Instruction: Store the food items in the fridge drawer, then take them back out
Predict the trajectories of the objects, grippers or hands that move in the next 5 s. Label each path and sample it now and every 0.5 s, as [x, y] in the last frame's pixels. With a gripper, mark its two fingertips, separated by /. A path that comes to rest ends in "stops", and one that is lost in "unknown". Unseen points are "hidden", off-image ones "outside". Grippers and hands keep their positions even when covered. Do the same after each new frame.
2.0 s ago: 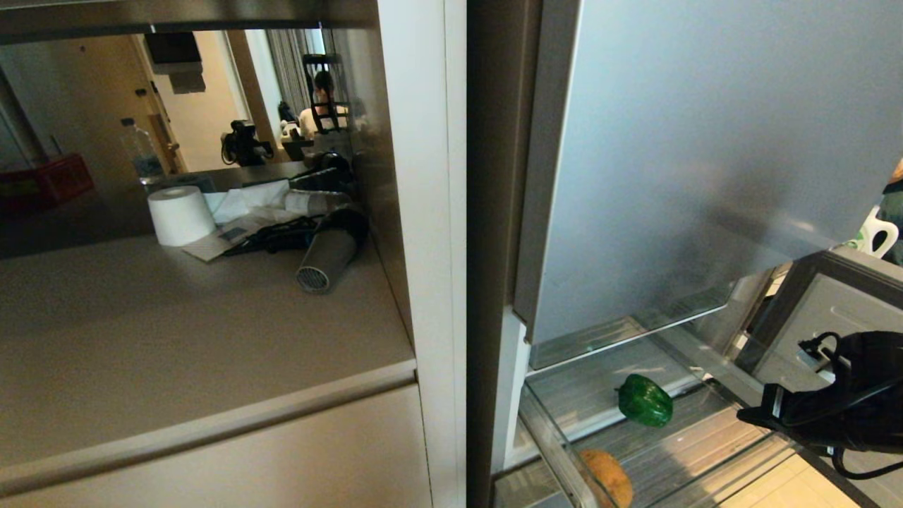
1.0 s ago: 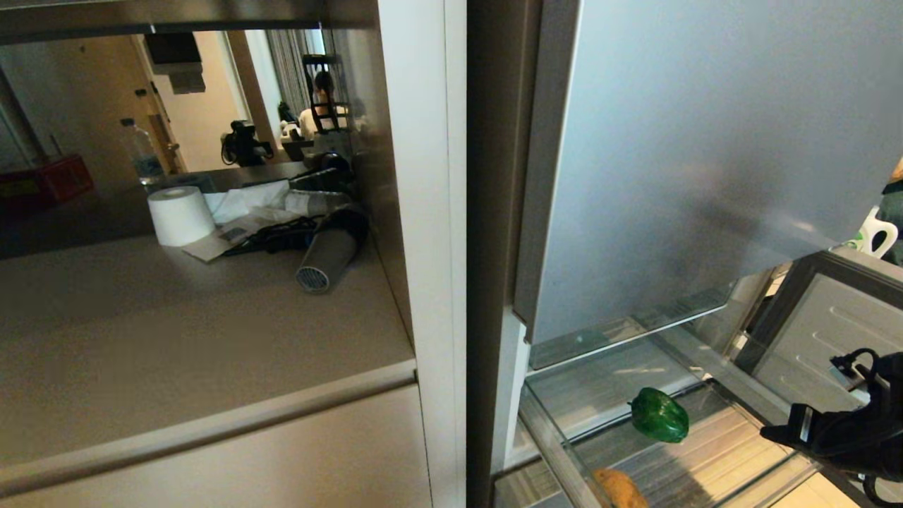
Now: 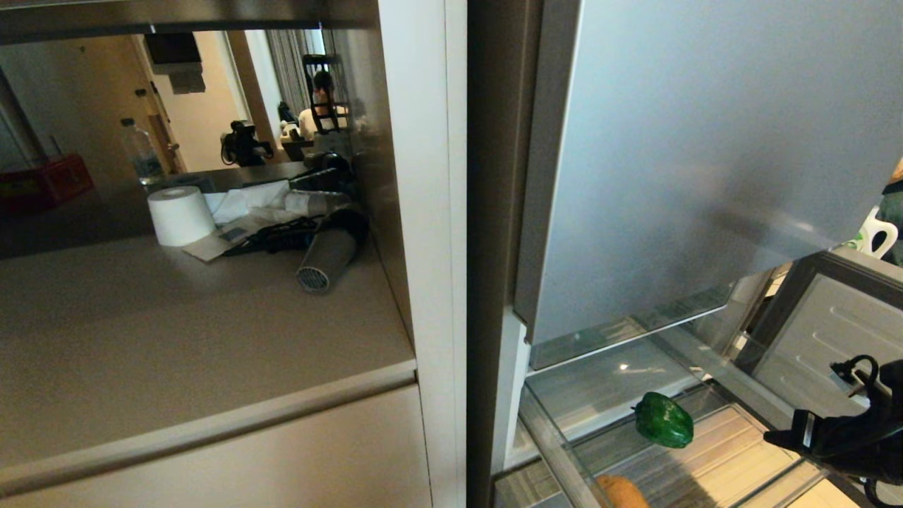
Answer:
green bell pepper: [663, 421] [663, 421] [663, 421] [663, 421] [666, 421] [668, 421] [670, 421] [670, 422] [670, 422] [669, 422] [681, 415]
robot's right gripper: [771, 436]/[772, 437] [721, 405]/[728, 408] [682, 398]/[716, 403] [664, 402]/[705, 398] [649, 412]/[691, 403] [642, 416]/[684, 406] [641, 420]/[684, 410] [643, 428]/[687, 419] [643, 429]/[687, 419] [649, 424]/[680, 418] [651, 421]/[680, 415]

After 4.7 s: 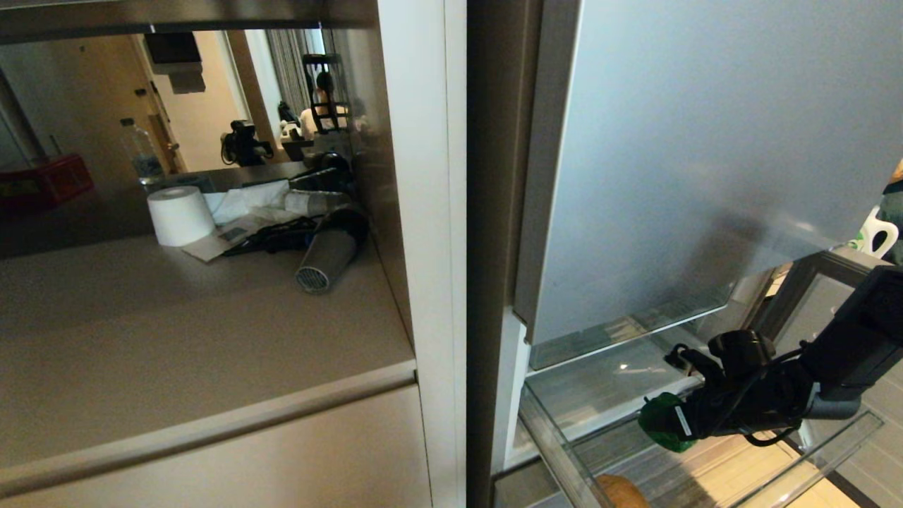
green bell pepper: [669, 422] [686, 412] [704, 402] [741, 412] [790, 435] [823, 458] [846, 481] [858, 492] [865, 500] [872, 483] [847, 458]
clear fridge drawer: [689, 445] [689, 445] [689, 445] [689, 445] [689, 445] [688, 444] [686, 443] [738, 464] [809, 493] [818, 497] [818, 497]
robot's right gripper: [649, 423]/[678, 417] [654, 416]/[684, 410] [675, 402]/[707, 393] [713, 408]/[751, 396] [764, 430]/[810, 417] [798, 463]/[842, 443] [823, 501]/[869, 477] outside/[873, 487] outside/[891, 490] outside [861, 504]/[852, 422]

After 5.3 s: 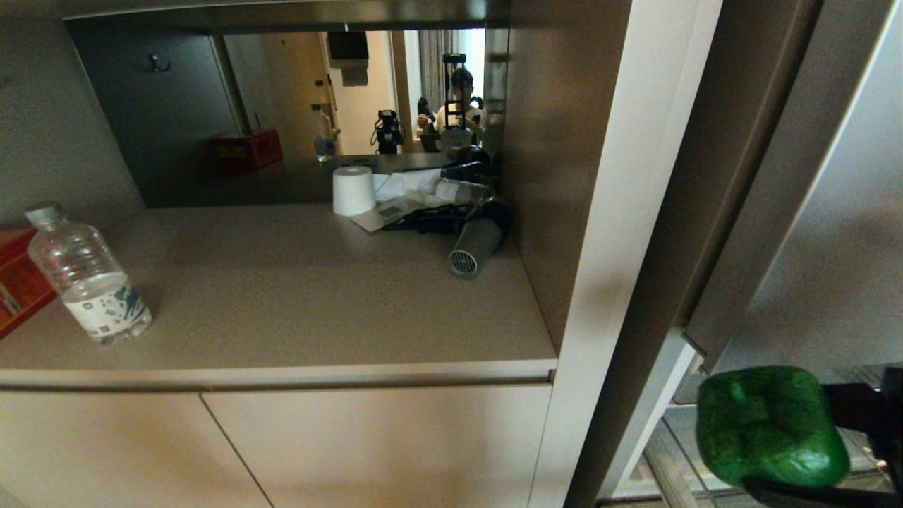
green bell pepper: [770, 430] [621, 379] [527, 305] [467, 253] [445, 244] [438, 260] [443, 259] [448, 264] [451, 273] stops
robot's right gripper: [753, 473]/[742, 392] [596, 412]/[620, 351] [500, 318]/[537, 280] [449, 259]/[492, 234] [428, 244]/[472, 227] [423, 259]/[463, 243] [431, 259]/[470, 244] [428, 260]/[475, 243] [420, 262]/[476, 240] [392, 251]/[461, 224] [472, 235]/[482, 230]

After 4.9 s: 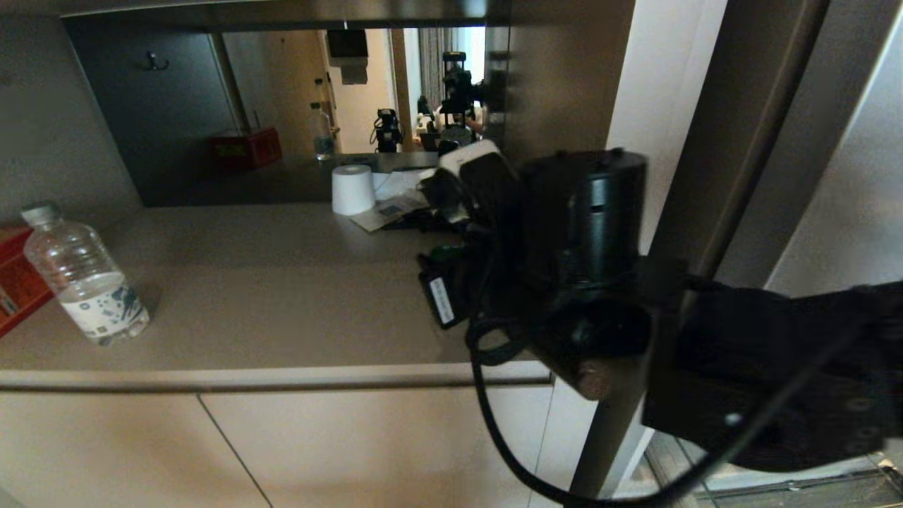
robot's right gripper: [426, 248]/[467, 229] [608, 248]/[610, 246] [808, 293]/[810, 291] outside outside outside outside outside outside stops

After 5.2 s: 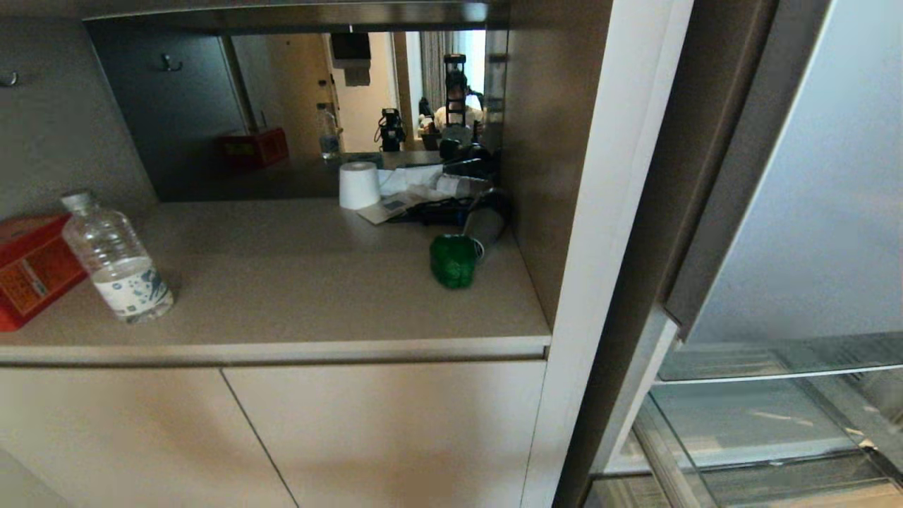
green bell pepper: [454, 261] [456, 240] stops
brown potato: hidden [710, 489] [713, 490] [713, 490] [714, 490] [714, 490] [714, 490] [714, 490] [725, 488] [733, 488] [734, 490]
clear fridge drawer: [810, 478] [793, 450] stops
robot's right gripper: outside outside outside [782, 417]/[784, 417] [739, 439]/[741, 439] [714, 458]/[744, 460] [699, 477]/[753, 480] [699, 474]/[761, 479] [695, 476]/[760, 483] [698, 480]/[765, 487] [699, 484]/[766, 491]

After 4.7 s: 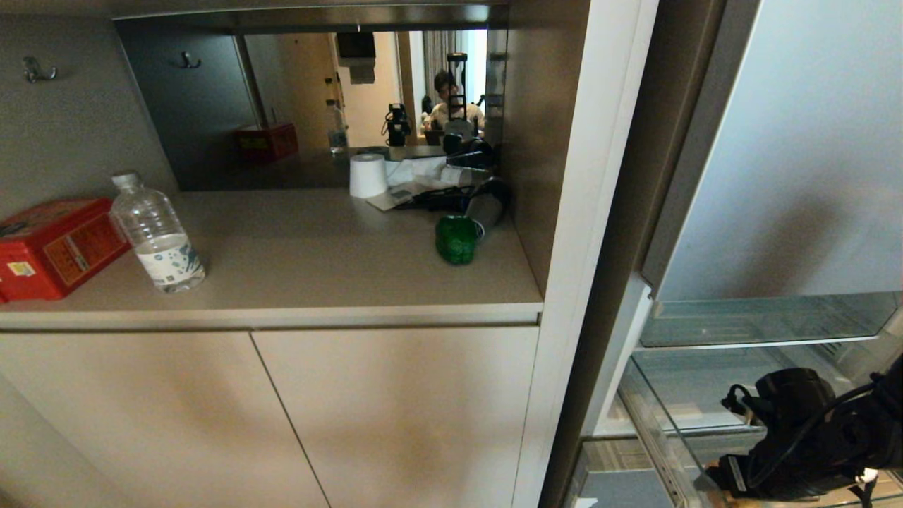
brown potato: [734, 490] [734, 490] [732, 490] [732, 489] [733, 476] [750, 451] [789, 438] [826, 433] [807, 423] [676, 345] [562, 289]
robot's right gripper: [699, 483]/[766, 490] [698, 485]/[766, 492] [697, 490]/[764, 497] [709, 489]/[748, 494] [709, 483]/[746, 487] [721, 440]/[758, 442] [745, 410]/[787, 411] [797, 433]/[842, 432] [804, 438]/[819, 413] [636, 356]/[655, 336] [504, 272]/[537, 259]

